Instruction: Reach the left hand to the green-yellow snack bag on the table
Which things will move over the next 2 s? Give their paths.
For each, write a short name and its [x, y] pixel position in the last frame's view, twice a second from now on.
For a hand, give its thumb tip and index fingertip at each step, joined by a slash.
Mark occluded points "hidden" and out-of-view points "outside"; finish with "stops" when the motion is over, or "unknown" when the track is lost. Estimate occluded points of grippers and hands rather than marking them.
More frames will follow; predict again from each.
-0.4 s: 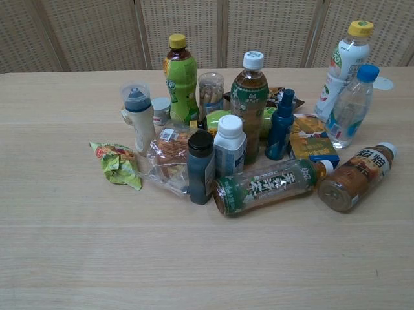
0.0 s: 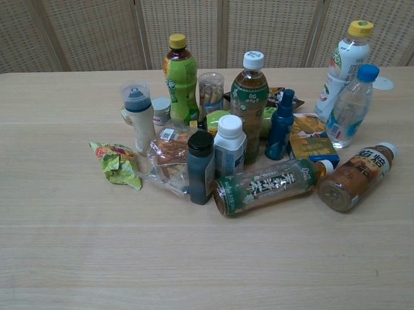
robot hand: outside outside [18, 162]/[62, 105] [72, 179]/[106, 133] [103, 184]/[123, 158]

